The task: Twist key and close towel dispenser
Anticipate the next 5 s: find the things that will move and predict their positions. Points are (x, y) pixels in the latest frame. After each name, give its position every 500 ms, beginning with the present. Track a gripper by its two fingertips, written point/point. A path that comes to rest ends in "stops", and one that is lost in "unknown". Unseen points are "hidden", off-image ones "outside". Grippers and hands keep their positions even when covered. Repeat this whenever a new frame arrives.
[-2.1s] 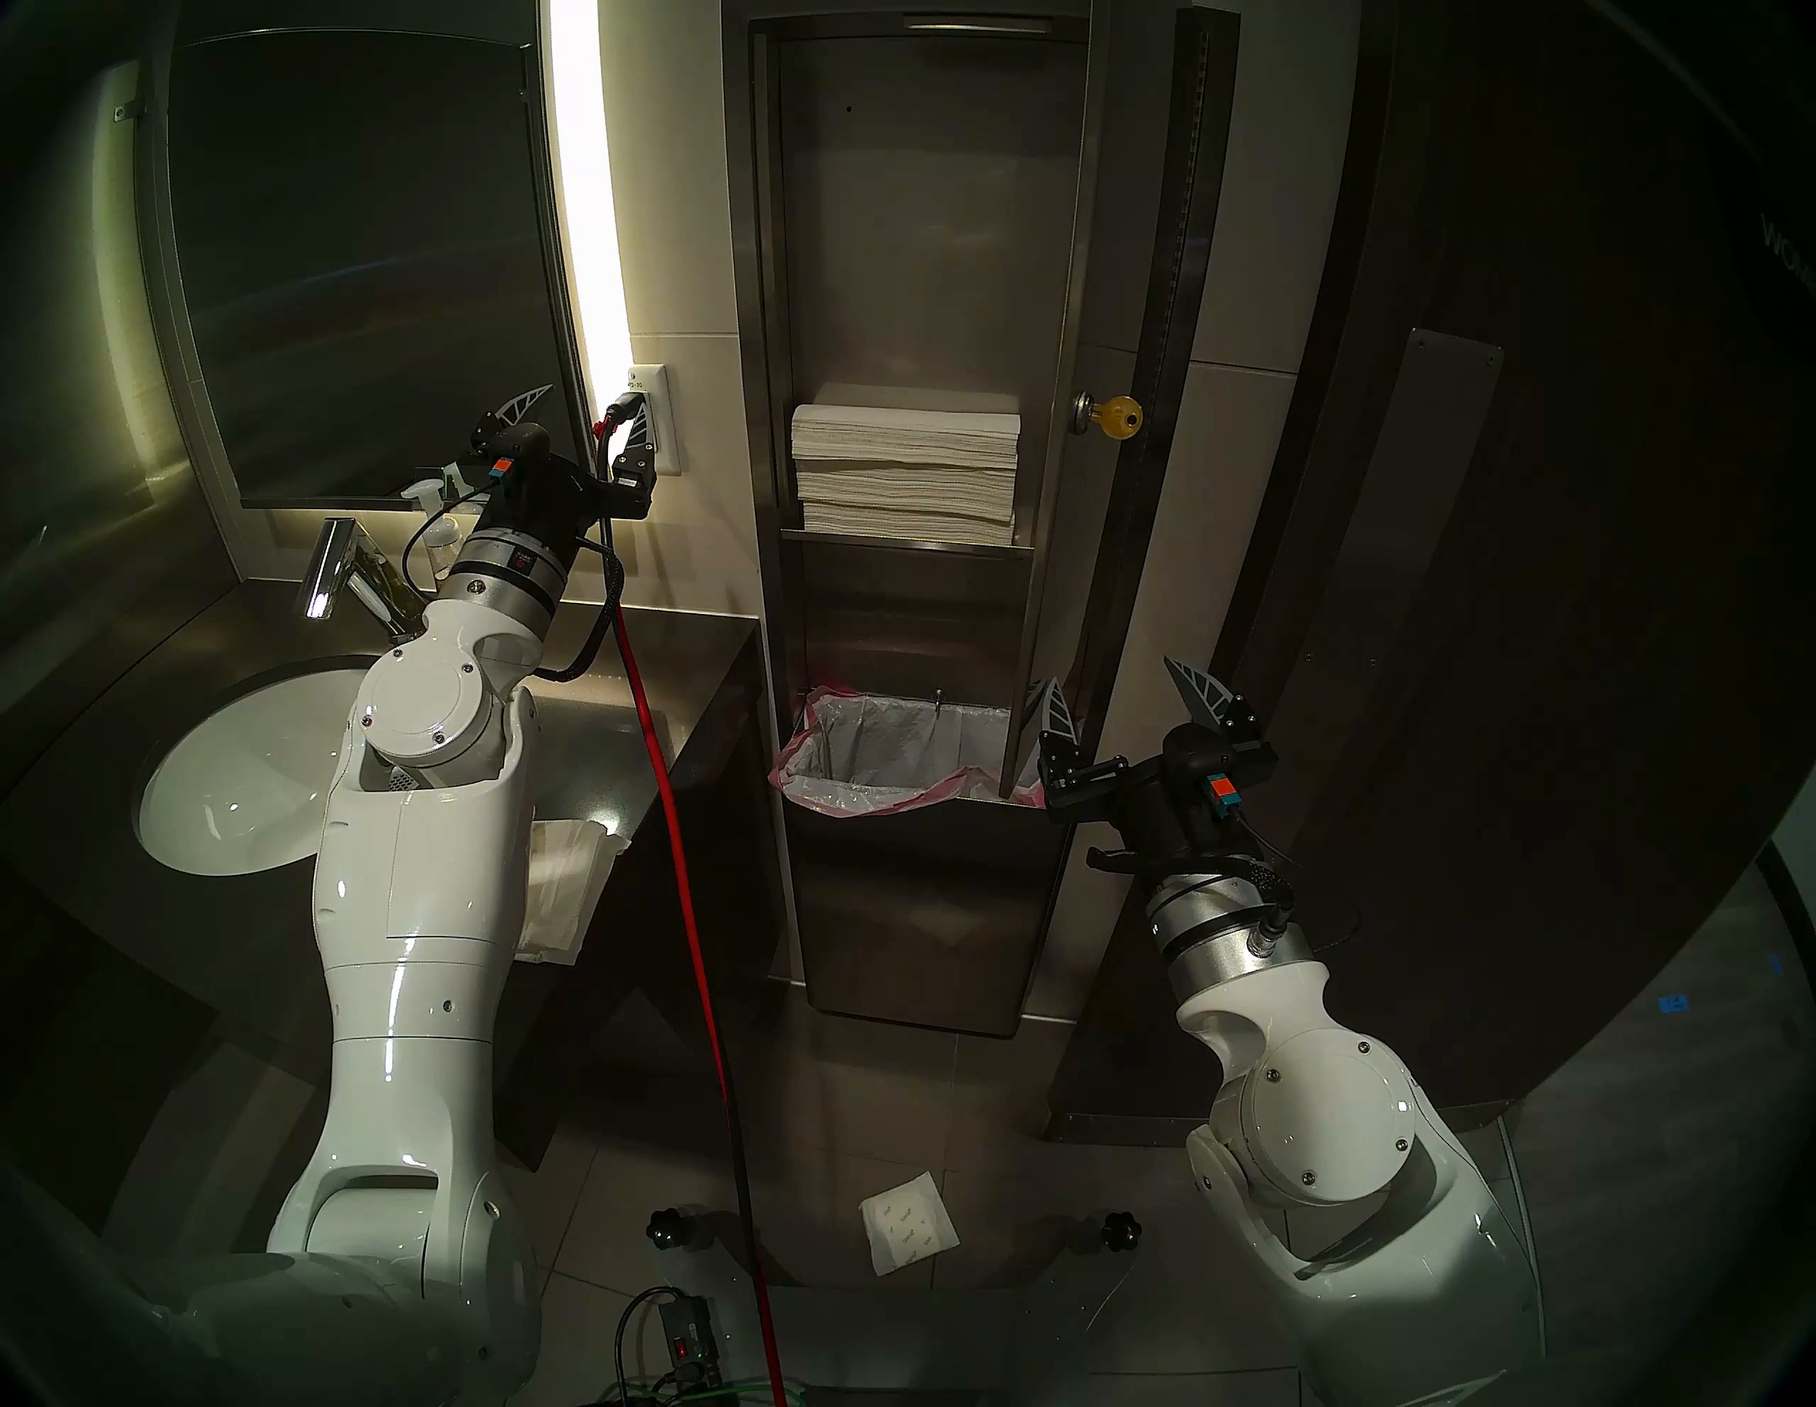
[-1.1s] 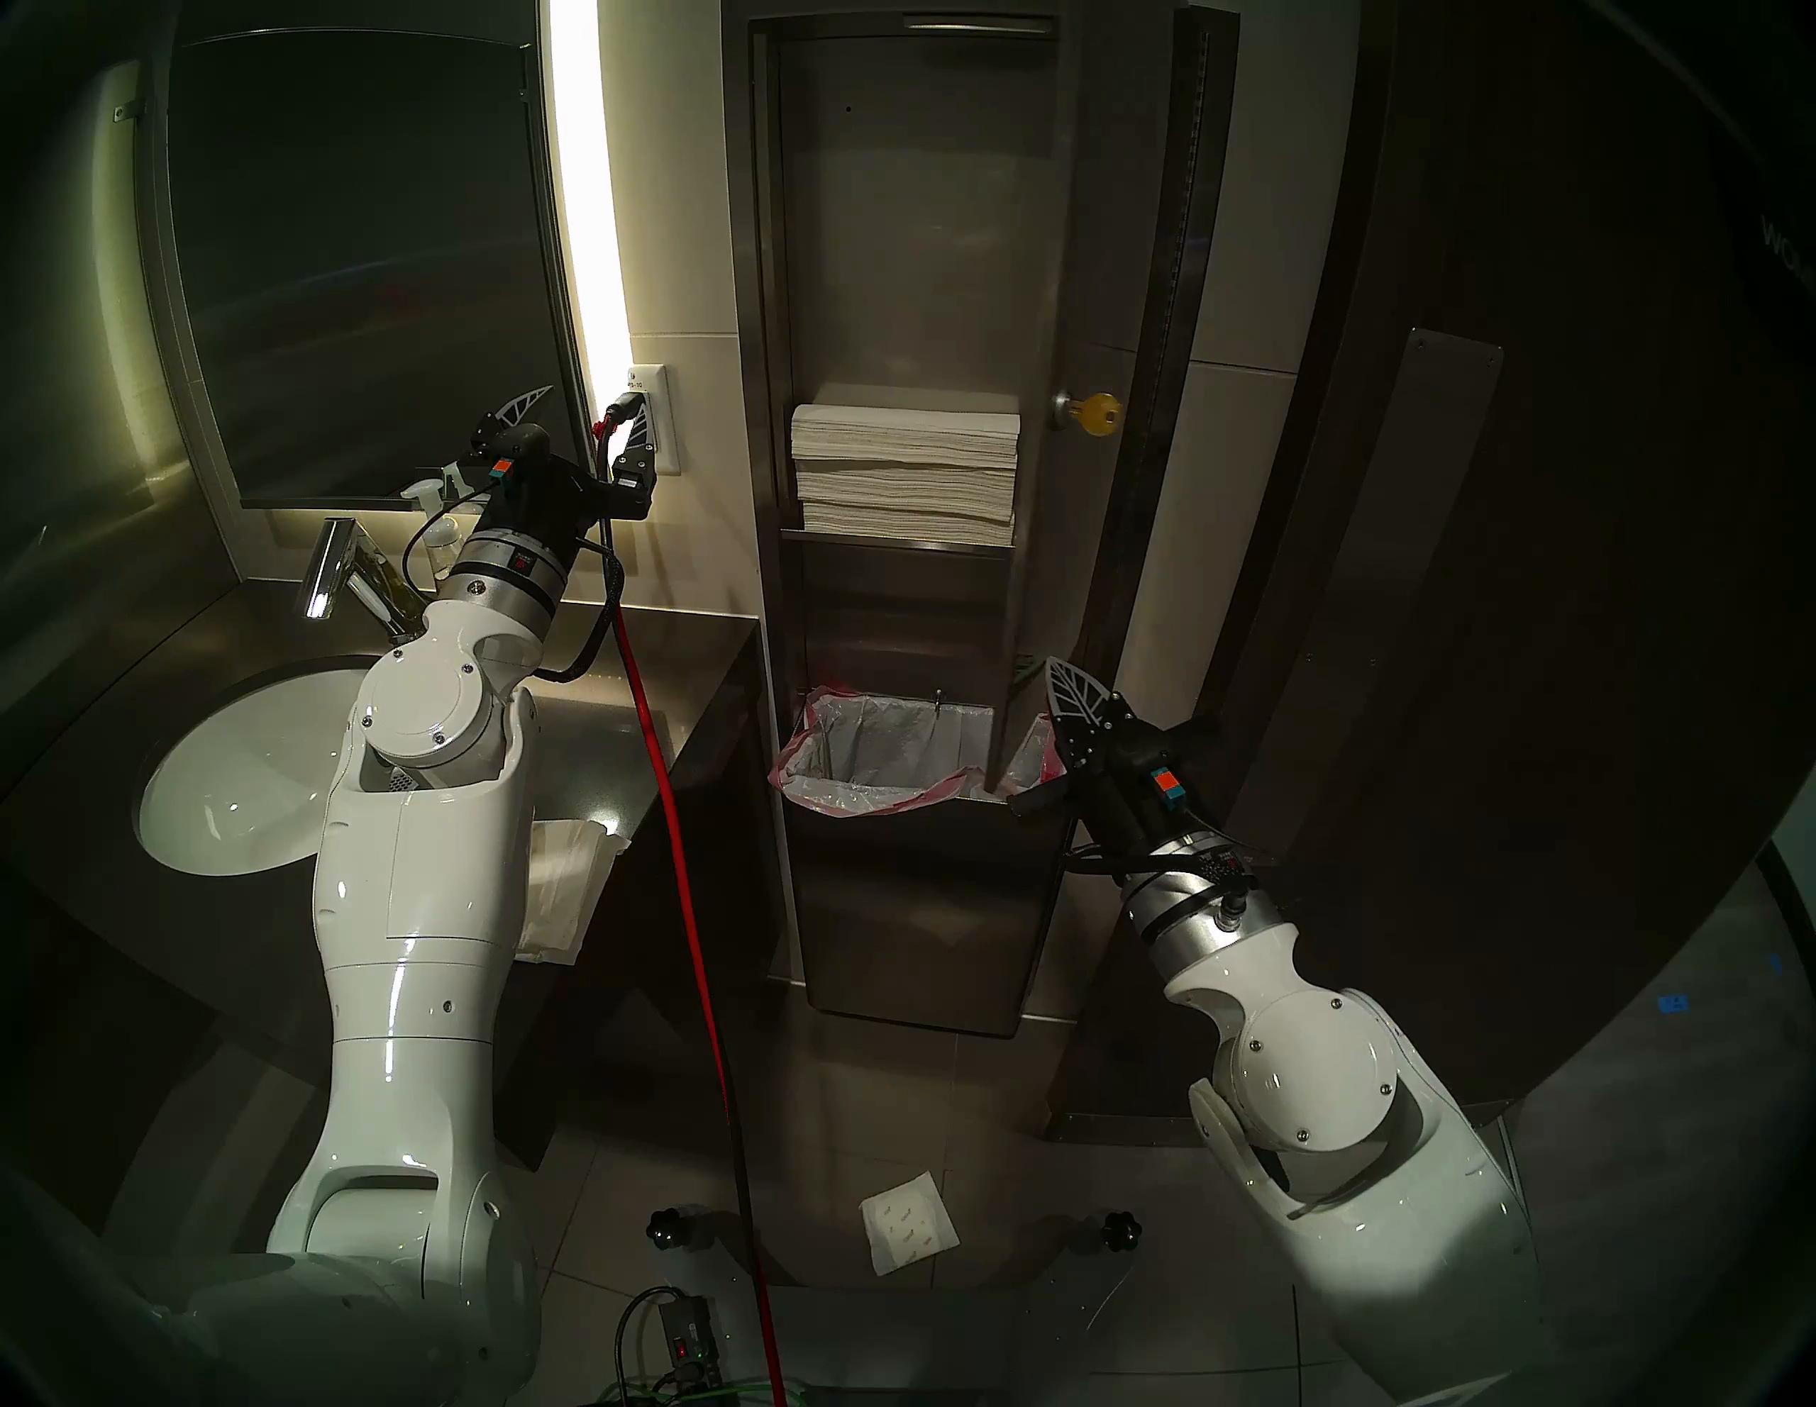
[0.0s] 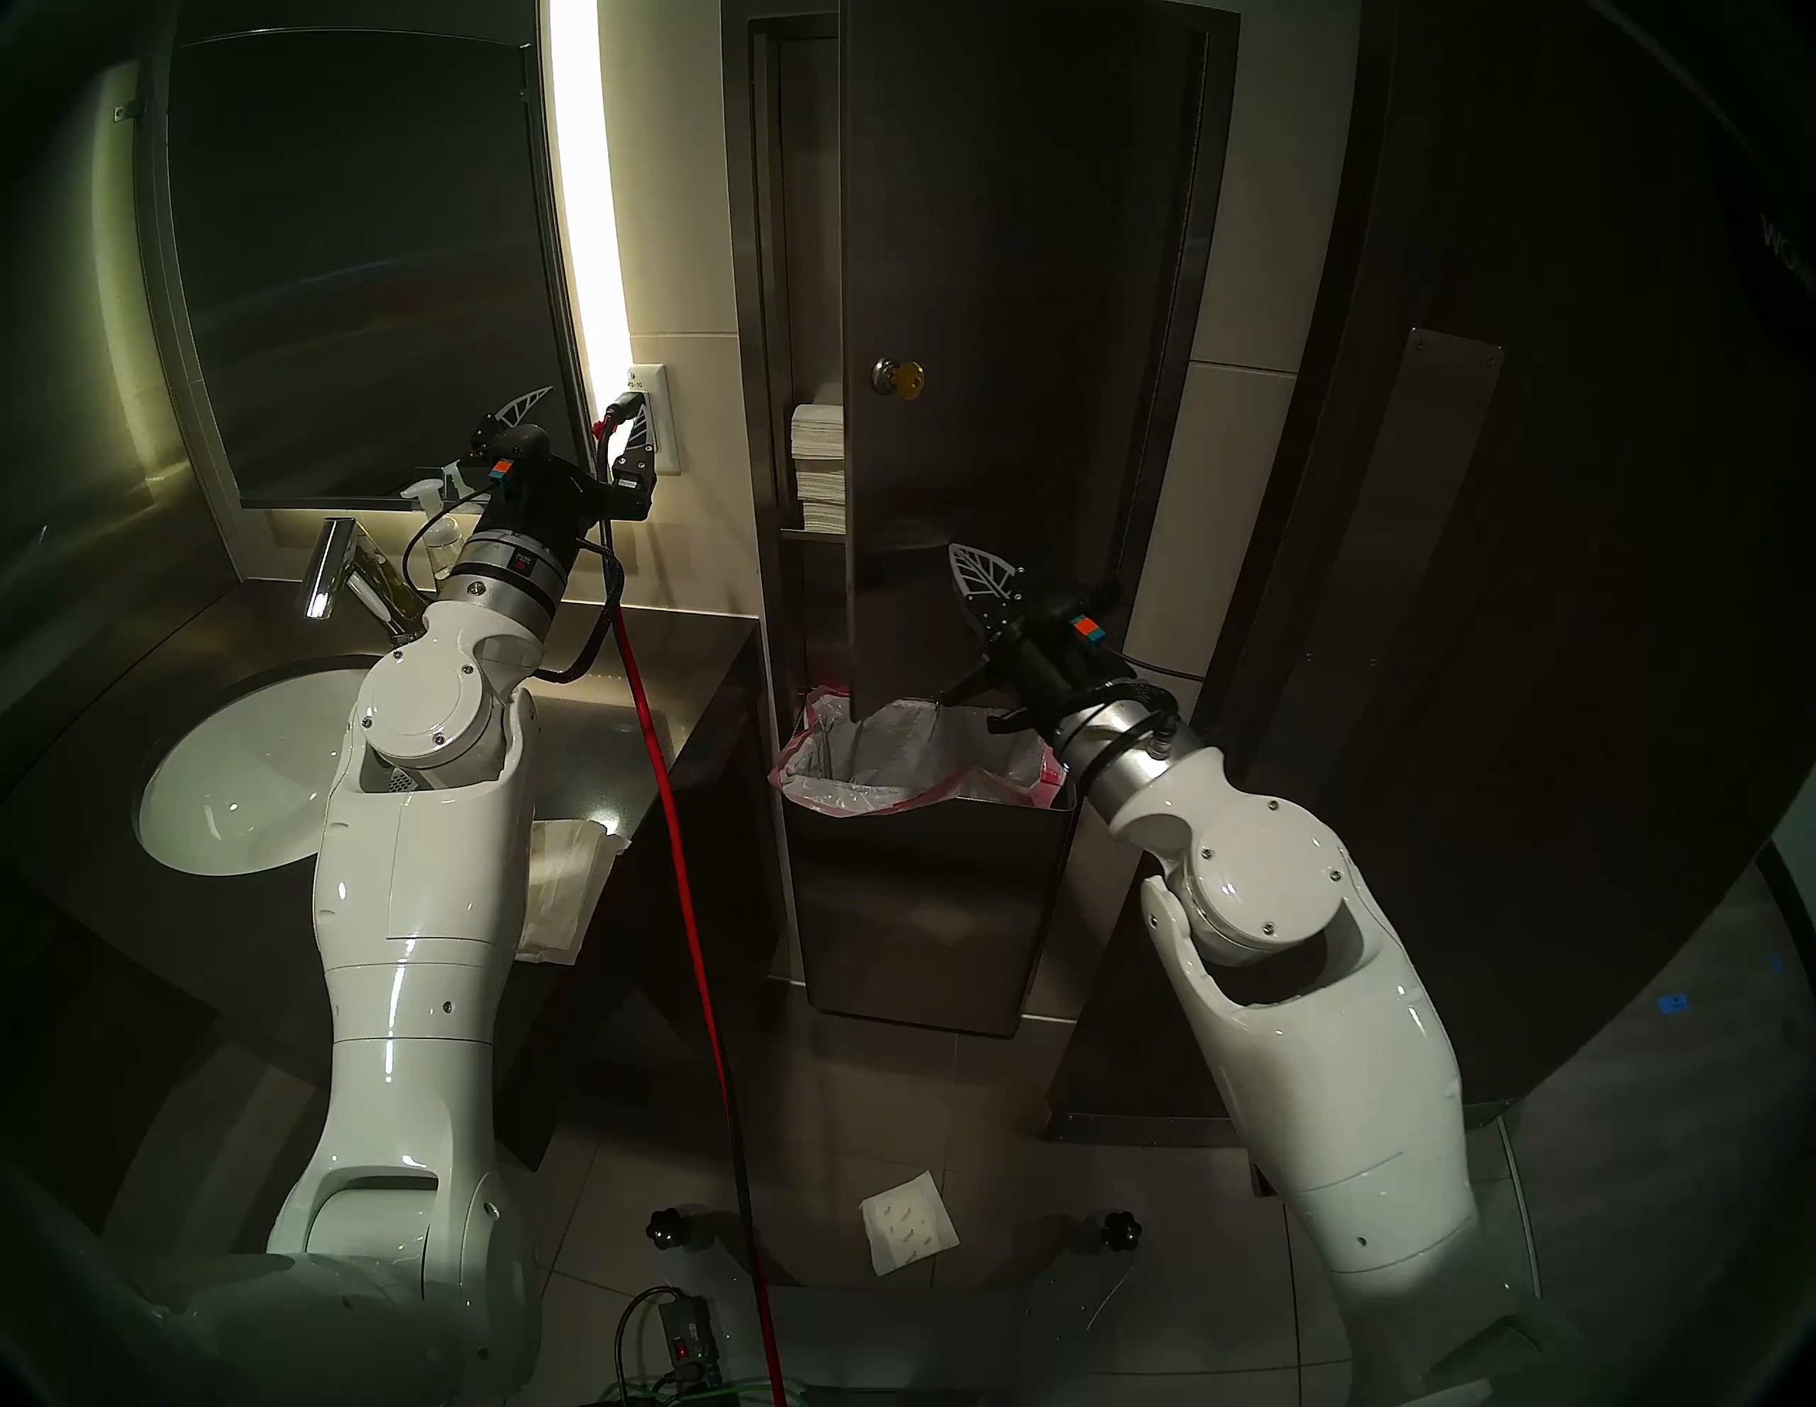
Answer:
stainless steel dispenser door: (1010, 335) (970, 326) (966, 321) stops
key with yellow head: (905, 377) (809, 352) (794, 342) (780, 331) (769, 322) (776, 314) stops
robot's right gripper: (983, 585)/(981, 586) (909, 559)/(907, 560) (896, 467)/(894, 468) (896, 431)/(893, 432) (885, 393)/(883, 393) (901, 388)/(899, 388) (915, 371)/(913, 371) (899, 329)/(897, 330) (809, 242)/(807, 243) (831, 398)/(829, 399) (867, 492)/(865, 493)

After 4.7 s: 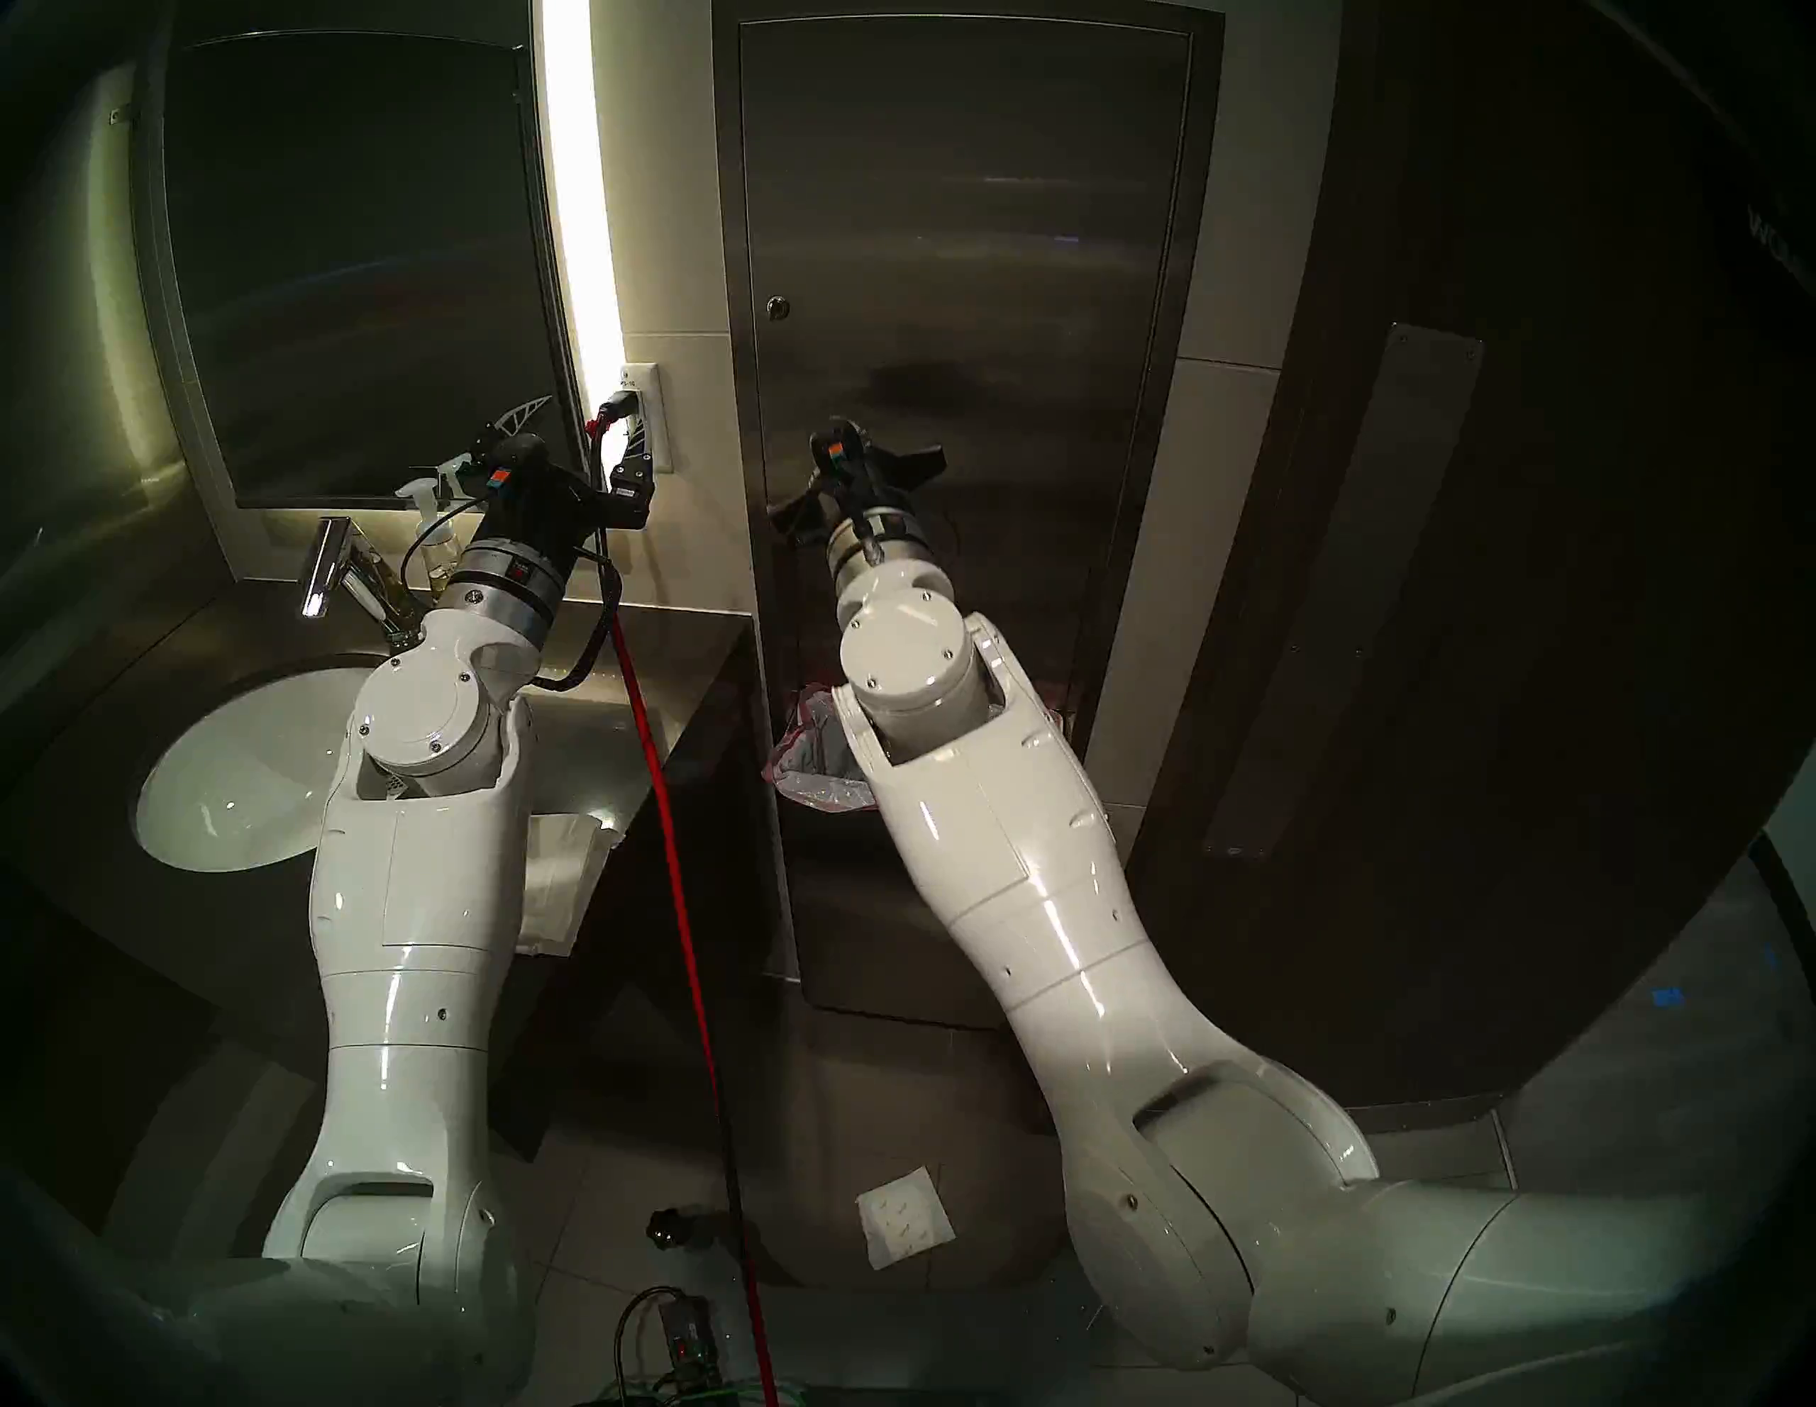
robot's left gripper: (533, 430)/(626, 450) (534, 430)/(626, 450) (535, 430)/(627, 449) (537, 428)/(629, 448) (534, 426)/(627, 445) (534, 425)/(627, 444) (557, 420)/(648, 450) (574, 388)/(659, 429) (628, 357)/(712, 377) (687, 326)/(767, 340) (722, 331)/(796, 343)
robot's right gripper: (841, 442)/(839, 443) (883, 518)/(881, 519) (985, 558)/(889, 584) (1089, 655)/(984, 659) (1091, 674)/(982, 674) stops

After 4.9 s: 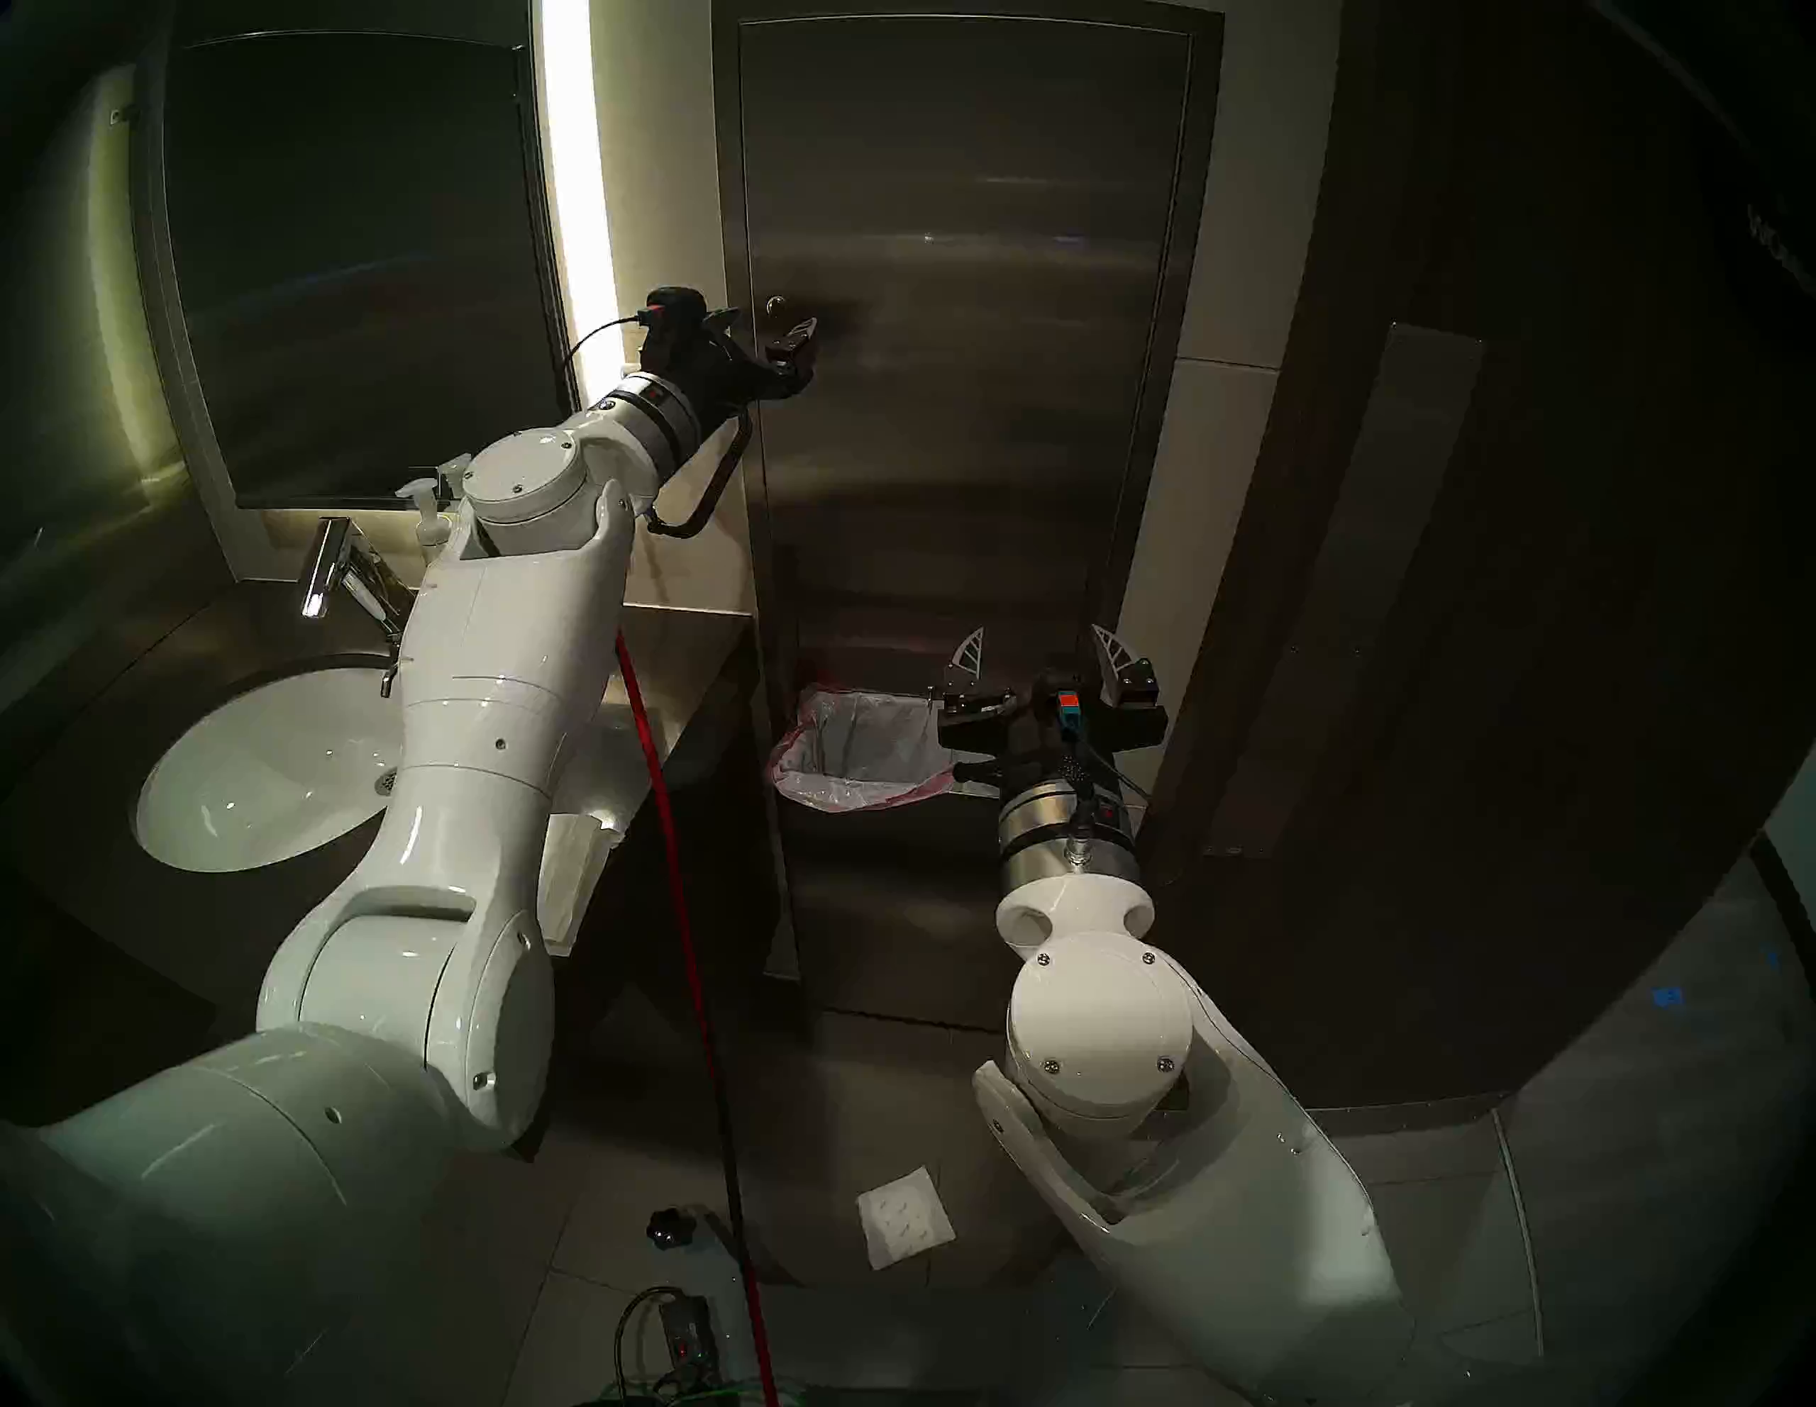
stainless steel dispenser door: (959, 309) (959, 309) (959, 309) (959, 309) (959, 309) (956, 309) (953, 309) (950, 309) (885, 306) (826, 306) (817, 306)
key with yellow head: (775, 306) (775, 306) (775, 306) (775, 306) (775, 306) (773, 306) (771, 306) (769, 306) (707, 306) (650, 306) (641, 306)
robot's left gripper: (715, 326)/(791, 338) (730, 319)/(803, 331) (749, 305)/(804, 315) (765, 298)/(791, 303) (734, 301)/(805, 313) (726, 319)/(787, 325) (752, 322)/(754, 322) (747, 329)/(749, 327) (691, 329)/(692, 326) (595, 317)/(596, 315) (500, 353)/(500, 350)

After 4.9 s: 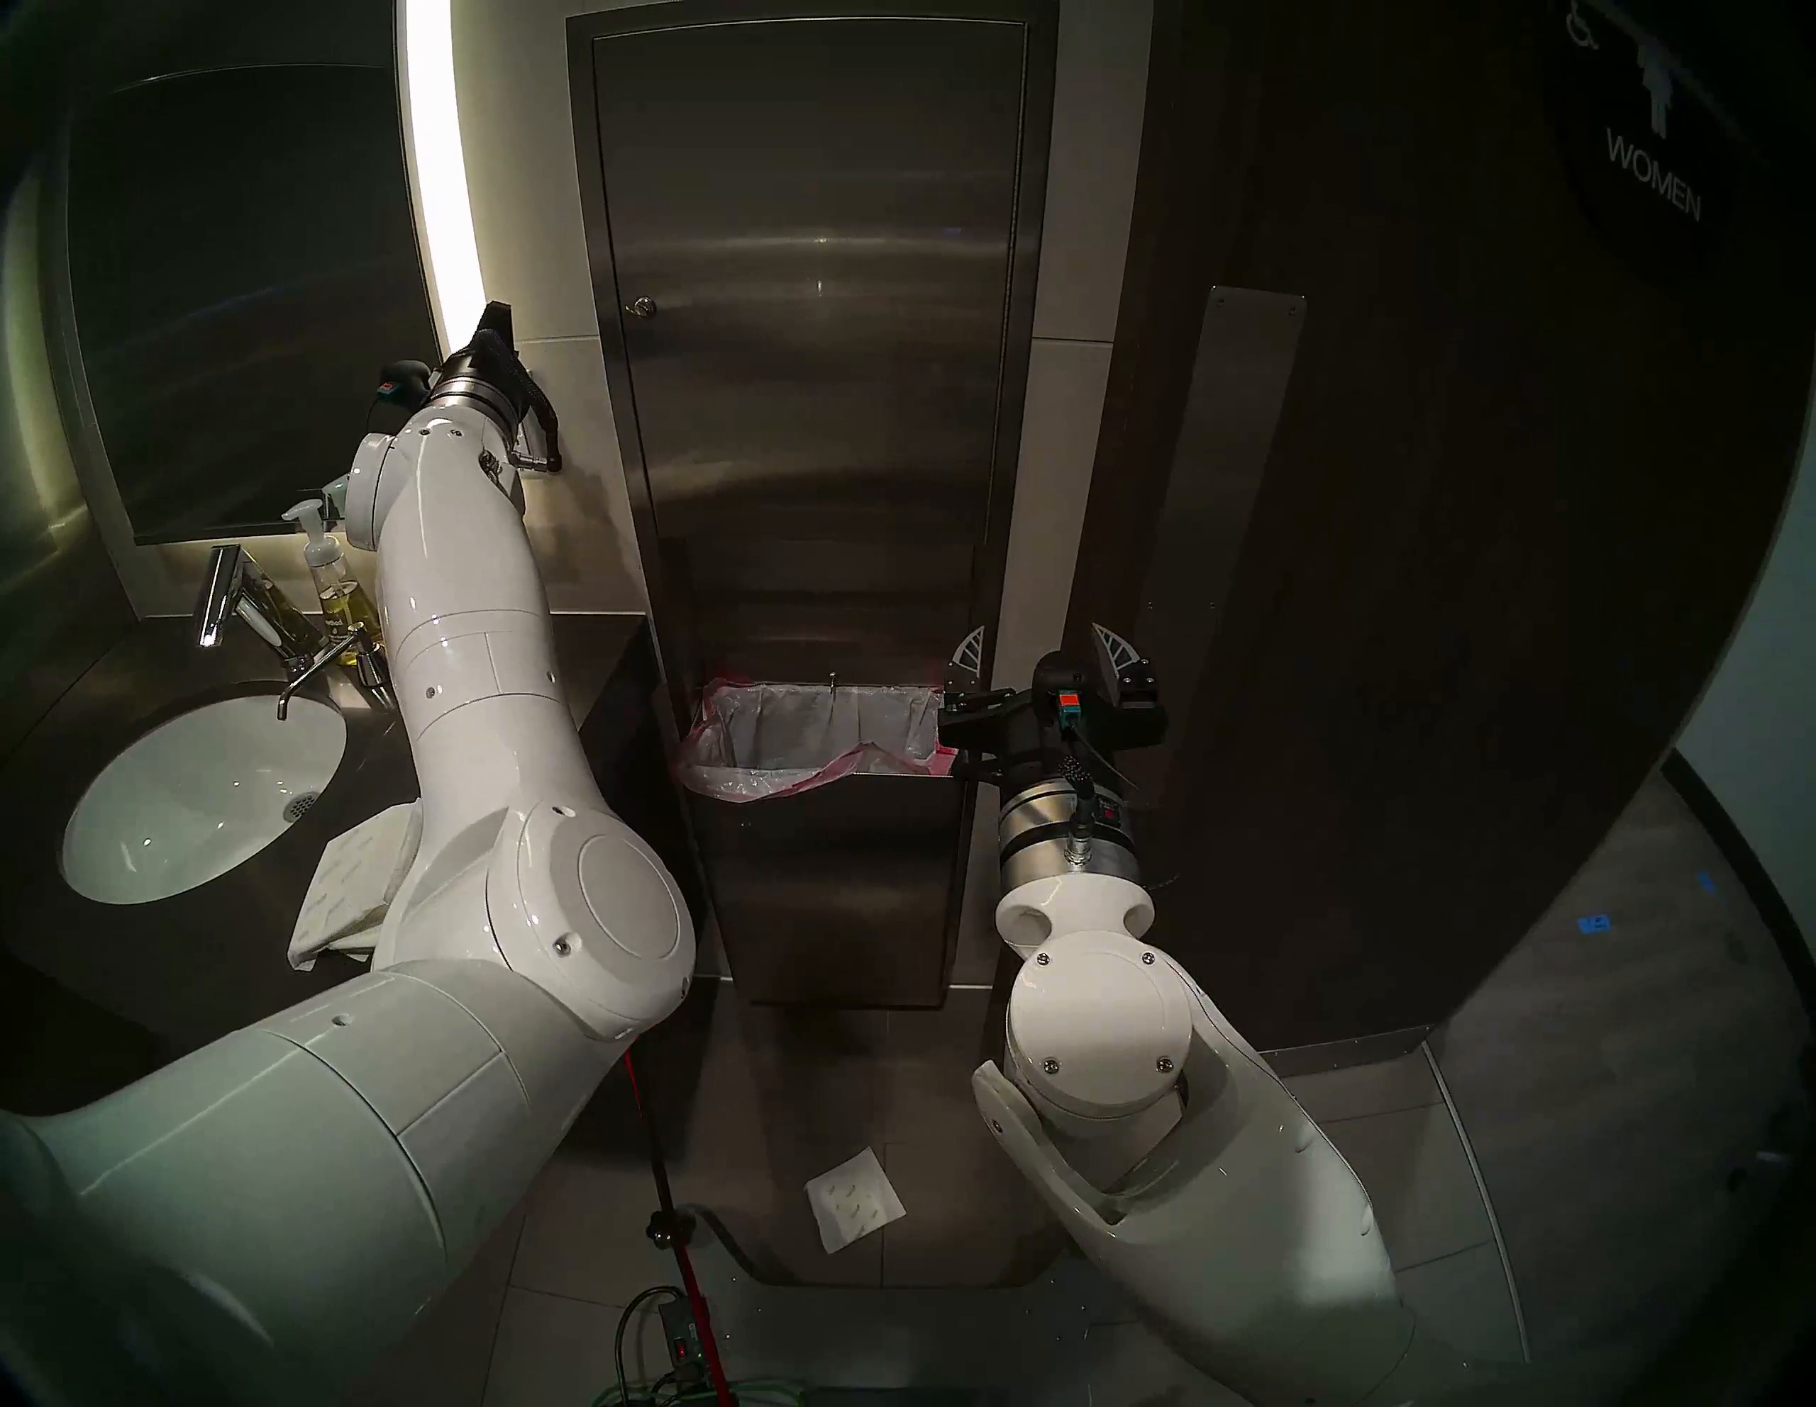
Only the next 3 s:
robot's left gripper: (493, 362)/(493, 360) (550, 251)/(601, 184) (641, 347)/(719, 326) (606, 387)/(695, 409) (517, 417)/(611, 431) (495, 468)/(583, 464) (505, 466)/(594, 469)

